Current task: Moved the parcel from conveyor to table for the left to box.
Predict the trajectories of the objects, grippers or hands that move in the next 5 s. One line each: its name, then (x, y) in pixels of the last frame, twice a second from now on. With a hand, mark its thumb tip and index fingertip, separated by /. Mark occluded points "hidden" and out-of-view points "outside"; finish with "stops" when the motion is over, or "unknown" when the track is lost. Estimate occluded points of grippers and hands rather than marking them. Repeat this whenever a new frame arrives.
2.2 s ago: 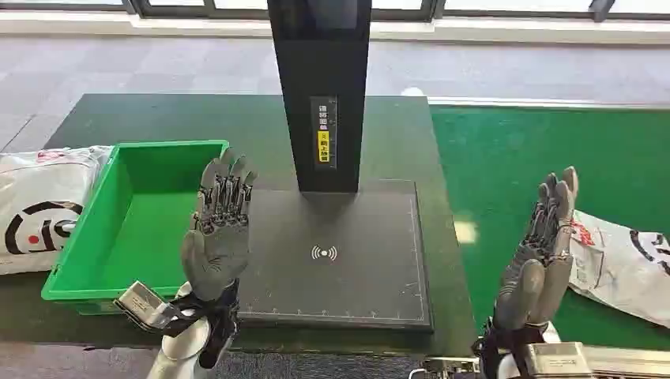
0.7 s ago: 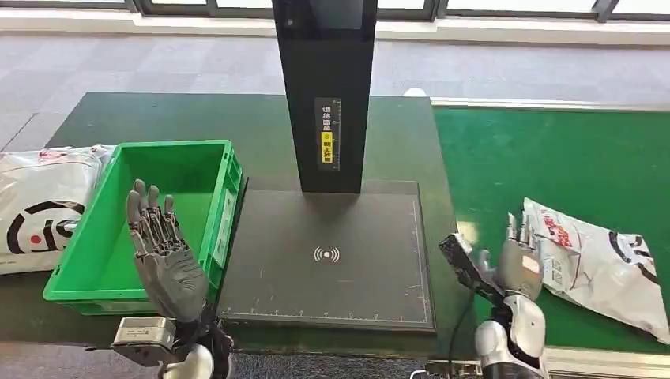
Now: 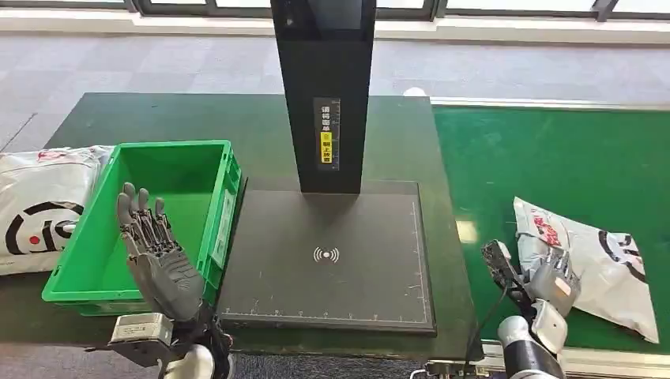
white plastic mailer parcel: (584, 266) (583, 268) (581, 271) (570, 262) (553, 222) (469, 191) (353, 195) (348, 218) (344, 222) (345, 222) (352, 221)
white plastic mailer parcel: hidden hidden (663, 241) (661, 244) (658, 246) (655, 248) (652, 250) (649, 253) (646, 255) (643, 258) (640, 261)
left robot hand: (135, 259)/(122, 195) (138, 261)/(127, 197) (141, 262)/(131, 199) (133, 268)/(123, 203) (131, 272)/(120, 207) (137, 263)/(127, 198) (151, 245)/(143, 181) (154, 243)/(147, 180) (158, 240)/(151, 179) (161, 238)/(155, 179) (163, 239)/(158, 180)
right robot hand: (515, 274)/(549, 248) (514, 273)/(543, 257) (513, 272)/(538, 266) (514, 260)/(533, 248) (512, 251)/(537, 227) (451, 238)/(471, 208) (352, 231)/(351, 205) (332, 240)/(325, 219) (333, 236)/(324, 215) (337, 232)/(331, 203) (342, 227)/(343, 189)

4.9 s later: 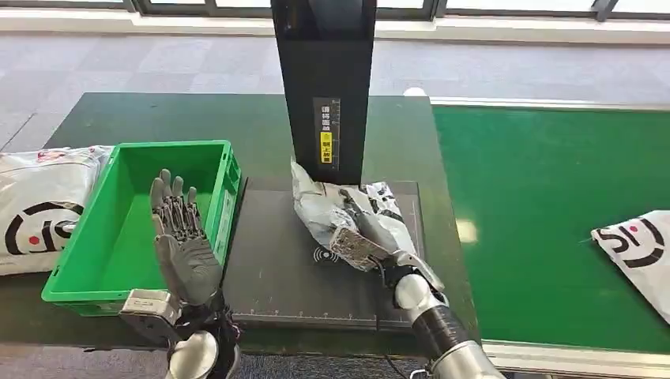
white plastic mailer parcel: (352, 221) (355, 221) (344, 237) (344, 237) (349, 237) (355, 239) (361, 245) (352, 239) (314, 214) (233, 188) (100, 150)
white plastic mailer parcel: (641, 261) (638, 263) (634, 267) (632, 270) (628, 274) (623, 277) (617, 279) (611, 280) (606, 280) (600, 280) (593, 280)
left robot hand: (162, 238)/(157, 179) (165, 244)/(161, 183) (166, 242)/(162, 180) (167, 230)/(164, 169) (347, 229)/(334, 178) (361, 261)/(364, 213) (363, 287)/(377, 252) (354, 274)/(355, 245) (325, 246)/(312, 219) (254, 223)/(230, 202) (134, 177)/(98, 155)
right robot hand: (341, 229)/(342, 192) (346, 220)/(346, 179) (355, 215)/(363, 158) (355, 200)/(366, 141) (395, 218)/(419, 136) (409, 221)/(439, 132) (415, 220)/(448, 130) (421, 216)/(459, 129) (428, 217)/(468, 131) (429, 217)/(468, 130) (422, 212)/(459, 120)

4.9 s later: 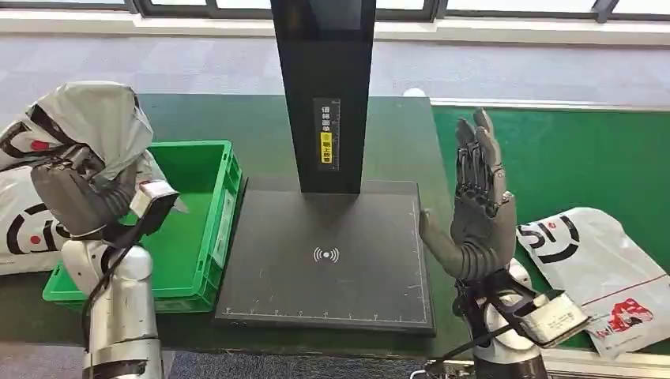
white plastic mailer parcel: (92, 147) (131, 164) (164, 178) (171, 178) stops
white plastic mailer parcel: (595, 280) (588, 280) (581, 280) (574, 280) (568, 280) (563, 280) (558, 281) (557, 285) (562, 274) (578, 243) (495, 219)
left robot hand: (132, 178)/(96, 159) (145, 175)/(103, 139) (153, 169)/(106, 125) (136, 159)/(94, 132) (133, 180)/(111, 146) (164, 215)/(161, 166) (173, 227)/(173, 175) (173, 228)/(175, 175) (170, 233)/(172, 177) (169, 241)/(169, 181) (177, 229)/(178, 172)
right robot hand: (424, 211)/(462, 120) (413, 212)/(448, 120) (399, 211)/(431, 120) (385, 193)/(412, 119) (420, 202)/(445, 154) (480, 266)/(508, 237) (496, 298)/(525, 282) (504, 296)/(530, 288) (515, 287)/(540, 275) (539, 267)/(562, 251) (464, 240)/(485, 219)

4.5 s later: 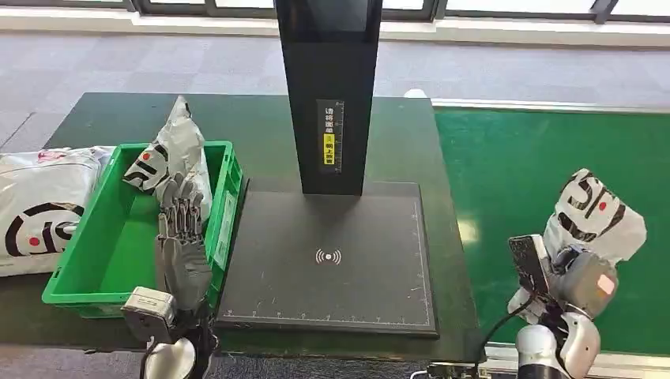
white plastic mailer parcel: (578, 243) (495, 219) (412, 195) (369, 207) (317, 230) (321, 235) (337, 230) (343, 237) (337, 254) (333, 267) (341, 264)
crumpled white plastic mailer parcel: hidden hidden hidden (668, 250) (665, 249) (662, 248) (659, 247) (656, 248) (653, 249) (651, 250) (647, 252)
left robot hand: (169, 241)/(169, 181) (177, 229)/(178, 172) (186, 217)/(187, 162) (197, 209)/(198, 157) (192, 202)/(205, 150) (183, 202)/(180, 152) (184, 204)/(172, 154) (209, 208)/(190, 155) (248, 211)/(216, 154) (284, 220)/(247, 160) (311, 246)/(296, 193)
right robot hand: (539, 267)/(562, 251) (464, 240)/(485, 219) (389, 213)/(408, 186) (332, 211)/(353, 196) (285, 225)/(303, 201) (301, 233)/(316, 182) (330, 225)/(352, 164) (353, 210)/(375, 154) (366, 198)/(380, 150) (381, 188)/(391, 144) (400, 183)/(432, 131)

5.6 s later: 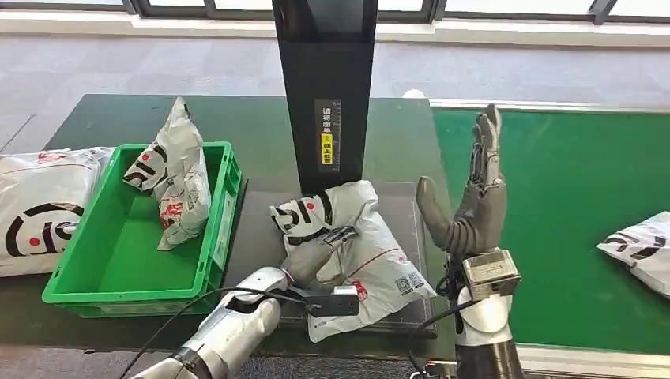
white plastic mailer parcel: (350, 260) (350, 261) (350, 271) (356, 266) (345, 255) (314, 235) (209, 187) (171, 161) (161, 197) (159, 207) (160, 205)
crumpled white plastic mailer parcel: (644, 253) (640, 255) (637, 256) (634, 258) (631, 259) (626, 260) (621, 261) (614, 261) (607, 261) (599, 261) (592, 260)
left robot hand: (343, 277)/(355, 231) (343, 277)/(356, 234) (343, 266)/(344, 233) (343, 256)/(333, 232) (336, 246)/(319, 226) (300, 220)/(278, 207) (206, 185)/(177, 180) (143, 148)/(116, 144) (146, 155)/(125, 145) (149, 168)/(127, 153) (134, 185)/(96, 156)
right robot hand: (424, 178)/(482, 116) (425, 176)/(482, 114) (438, 190)/(499, 131) (449, 200)/(513, 144) (449, 199)/(514, 142) (442, 195)/(506, 135) (438, 195)/(500, 135) (428, 197)/(487, 134) (416, 191)/(471, 128) (410, 189)/(463, 127) (411, 188)/(460, 130)

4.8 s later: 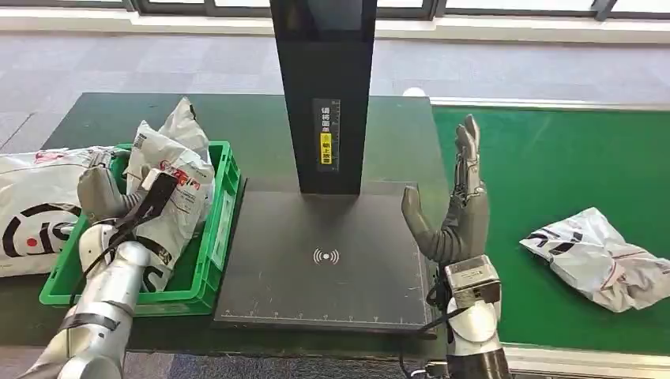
crumpled white plastic mailer parcel: (595, 261) (588, 260) (581, 260) (580, 261) (598, 275) (576, 267) (541, 242) (501, 192) (416, 187) (337, 205) (327, 223)
left robot hand: (149, 180)/(110, 154) (103, 195)/(69, 161) (77, 205)/(59, 158) (124, 227)/(126, 153) (131, 229)/(135, 155) (142, 224)/(148, 153) (146, 225)/(152, 155) (151, 231)/(159, 162) (159, 222)/(169, 156) (163, 217)/(173, 152) (163, 217)/(173, 152)
right robot hand: (409, 187)/(462, 127) (413, 190)/(457, 135) (422, 200)/(461, 158) (529, 265)/(569, 256) (559, 293)/(597, 278) (536, 286)/(560, 276) (503, 262)/(526, 251) (461, 236)/(496, 219) (394, 251)/(425, 220) (345, 248)/(354, 209) (341, 244)/(349, 189)

